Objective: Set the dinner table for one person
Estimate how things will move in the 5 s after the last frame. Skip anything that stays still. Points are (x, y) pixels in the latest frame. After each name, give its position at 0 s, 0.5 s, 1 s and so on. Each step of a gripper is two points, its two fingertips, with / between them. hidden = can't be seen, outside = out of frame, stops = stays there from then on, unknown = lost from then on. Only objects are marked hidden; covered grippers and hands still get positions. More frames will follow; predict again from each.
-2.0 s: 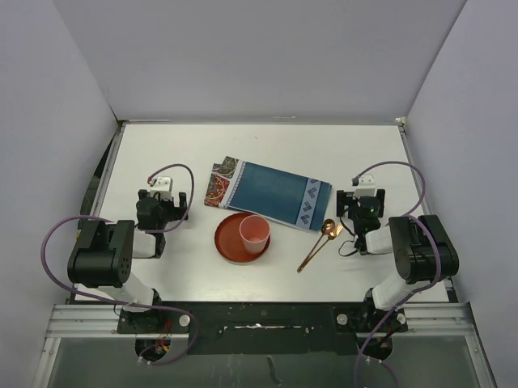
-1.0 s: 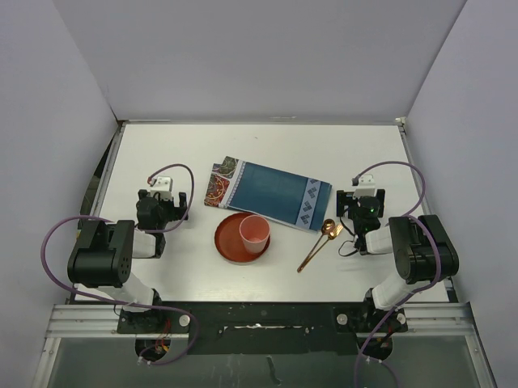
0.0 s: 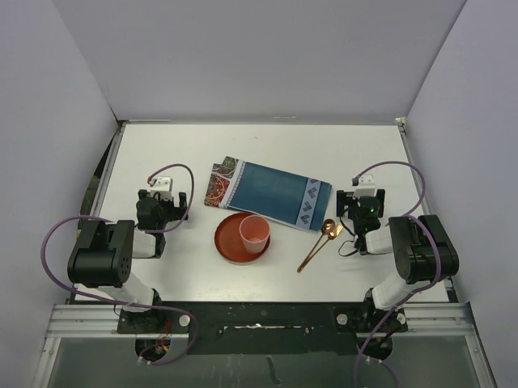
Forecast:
robot's left gripper: (159, 199)/(185, 201) (154, 184)/(182, 186) (160, 166)/(171, 165) (157, 198)/(184, 189) (173, 172)/(199, 163) (189, 128)/(206, 122) (219, 181)/(220, 181) (181, 176)/(189, 173) (195, 185)/(202, 180) stops
robot's right gripper: (343, 201)/(371, 200) (336, 174)/(364, 167) (349, 167)/(375, 149) (358, 176)/(385, 155) (362, 195)/(382, 169) (337, 187)/(354, 165) (316, 197)/(321, 189) (296, 217)/(305, 195) (291, 229)/(299, 207) (291, 236)/(298, 216) (292, 219)/(293, 217)

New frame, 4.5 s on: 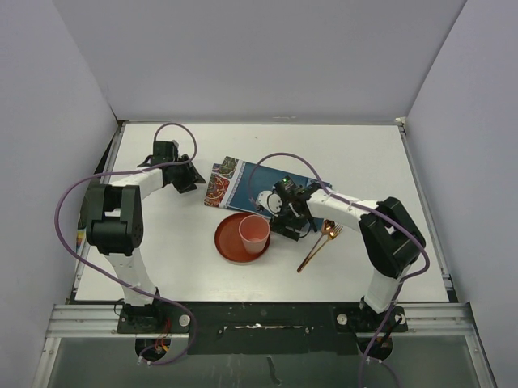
blue patterned cloth placemat: (268, 193) (266, 192) (264, 191) (265, 192) (267, 191) (273, 189) (282, 183) (285, 182) stops
robot's left gripper: (197, 186)/(204, 181) (197, 185)/(204, 180) (201, 182)/(207, 178) (207, 182)/(214, 178) (207, 183)/(213, 179) (215, 183)/(222, 181) (227, 183)/(234, 181) (223, 182)/(230, 180) stops
robot's right gripper: (291, 236)/(298, 215) (292, 219)/(293, 216) (291, 212)/(292, 210) (292, 214)/(293, 210) (296, 194)/(297, 193) (311, 159)/(311, 158) (315, 144)/(316, 143) (322, 144)/(324, 143) (335, 144)/(343, 136) (328, 155)/(332, 151) (296, 173)/(307, 153)

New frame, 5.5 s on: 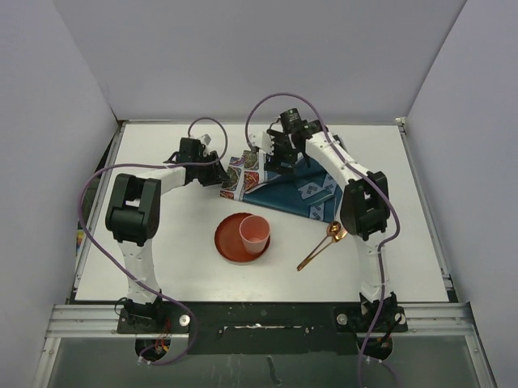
blue patterned cloth placemat: (286, 183) (284, 184) (283, 183) (287, 176) (291, 170) (291, 170) (292, 169) stops
robot's left gripper: (222, 181)/(229, 178) (220, 181)/(227, 178) (222, 181)/(228, 178) (222, 180)/(229, 178) (221, 182)/(228, 180) (223, 181)/(230, 179) (225, 184)/(229, 183) (228, 162)/(231, 162) (185, 139)/(205, 133) (211, 182)/(212, 182) (217, 187)/(232, 186)
robot's right gripper: (279, 173)/(280, 151) (292, 192)/(292, 184) (297, 172)/(297, 171) (302, 135)/(302, 134) (312, 138)/(325, 119) (301, 118)/(302, 117) (315, 124)/(316, 123) (334, 143)/(335, 142) (312, 180)/(313, 179) (311, 193)/(313, 191) (314, 190)/(316, 188)

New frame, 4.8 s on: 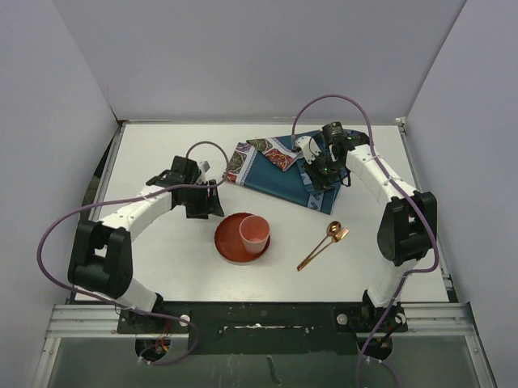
pink cup: (254, 234) (254, 234) (254, 234) (254, 236) (242, 213) (183, 135) (192, 156) (179, 153) stops
robot's left gripper: (209, 216)/(222, 214) (235, 178)/(245, 180) (240, 219)/(251, 226) (238, 225)/(248, 231) (245, 208)/(246, 209) (168, 137)/(169, 137) (171, 151)/(172, 151) (162, 153)/(163, 152) (161, 154)/(165, 152) (160, 157)/(184, 148) (143, 142)/(171, 132)
robot's right gripper: (315, 190)/(316, 187) (314, 190)/(316, 187) (315, 191)/(316, 188) (315, 192)/(317, 190) (314, 194)/(316, 192) (314, 198)/(316, 196) (311, 200)/(313, 198) (285, 220)/(286, 218) (285, 217)/(286, 215) (287, 215)/(287, 214) (287, 234)/(287, 233)

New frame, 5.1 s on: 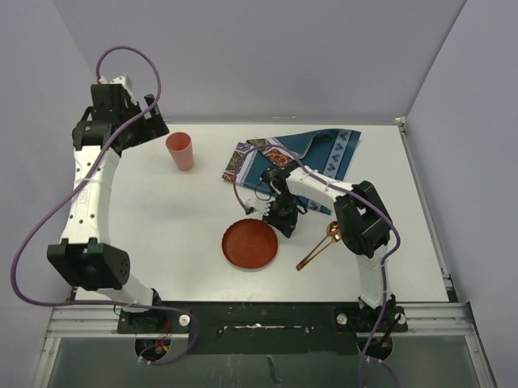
red round plate: (249, 243) (249, 243) (249, 243) (249, 243) (249, 243) (250, 243) (252, 242) (230, 216) (189, 184) (163, 198) (153, 198)
robot's left gripper: (138, 141)/(167, 130) (137, 160)/(168, 149) (139, 164)/(169, 153) (141, 167)/(170, 155) (173, 178)/(201, 173) (198, 246)/(225, 243) (216, 237)/(235, 234) (227, 234)/(227, 234) (150, 192)/(151, 191) (147, 220)/(148, 220) (134, 226)/(144, 202)
robot's right gripper: (287, 237)/(287, 236) (271, 254)/(271, 253) (291, 267)/(291, 266) (264, 247)/(264, 246) (275, 225)/(275, 224) (322, 183)/(323, 182) (320, 192)/(321, 190) (320, 192)/(320, 191) (318, 191)/(319, 190) (320, 188)/(321, 187) (321, 188)/(324, 182)

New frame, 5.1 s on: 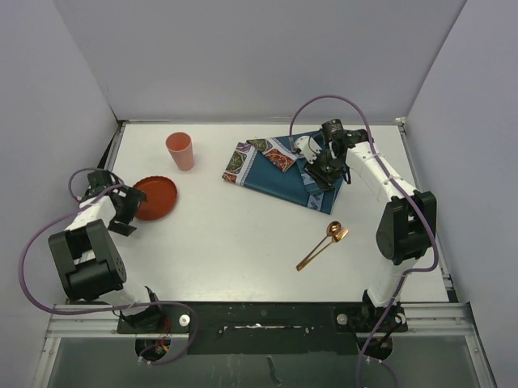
blue patterned cloth placemat: (295, 167) (295, 167) (295, 167) (295, 167) (295, 167) (295, 167) (293, 166) (285, 165) (268, 189) (259, 208) (259, 209)
robot's left gripper: (134, 227)/(145, 202) (188, 182)/(209, 165) (223, 176)/(246, 167) (222, 191)/(245, 180) (223, 190)/(245, 177) (216, 193)/(239, 179) (204, 185)/(229, 172) (195, 187)/(222, 175) (192, 189)/(220, 177) (192, 183)/(220, 172) (206, 202)/(231, 189)
robot's right gripper: (321, 188)/(325, 182) (319, 171)/(323, 166) (323, 178)/(327, 174) (326, 180)/(330, 176) (322, 187)/(326, 181) (288, 209)/(290, 195) (294, 204)/(296, 193) (271, 191)/(271, 189) (241, 232)/(241, 231) (242, 226)/(245, 212) (270, 209)/(272, 195)

